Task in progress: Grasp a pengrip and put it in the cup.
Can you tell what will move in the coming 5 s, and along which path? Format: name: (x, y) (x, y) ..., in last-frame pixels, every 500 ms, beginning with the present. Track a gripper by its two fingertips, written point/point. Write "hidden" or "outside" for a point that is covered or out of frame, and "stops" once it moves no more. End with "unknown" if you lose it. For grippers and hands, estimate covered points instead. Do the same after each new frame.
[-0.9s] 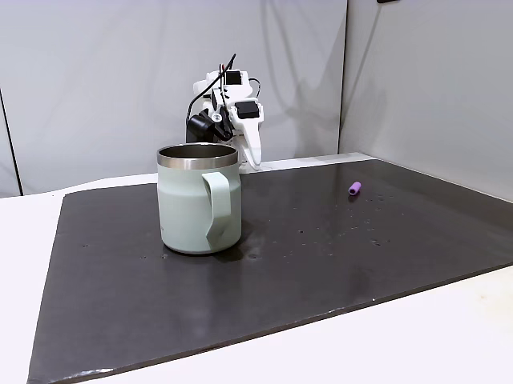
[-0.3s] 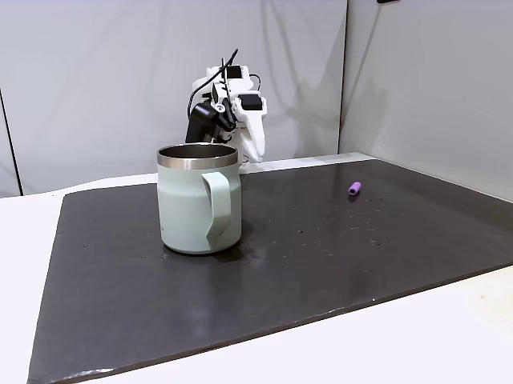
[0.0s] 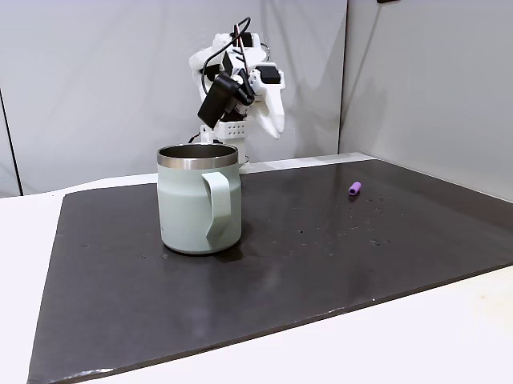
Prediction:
purple pen grip: (354, 188) (354, 188) (354, 188) (354, 188) (354, 188) (356, 188) (352, 189) (299, 145) (223, 107) (177, 104) (187, 106)
white robot gripper: (277, 138)/(281, 133) (300, 154)/(306, 150) (321, 180)/(329, 180) (329, 180)/(341, 183) (341, 181)/(374, 186) (350, 189)/(374, 192) (346, 191)/(358, 191) (296, 148)/(308, 148) (220, 110)/(235, 113) (178, 106)/(189, 109) (189, 114)/(198, 110)

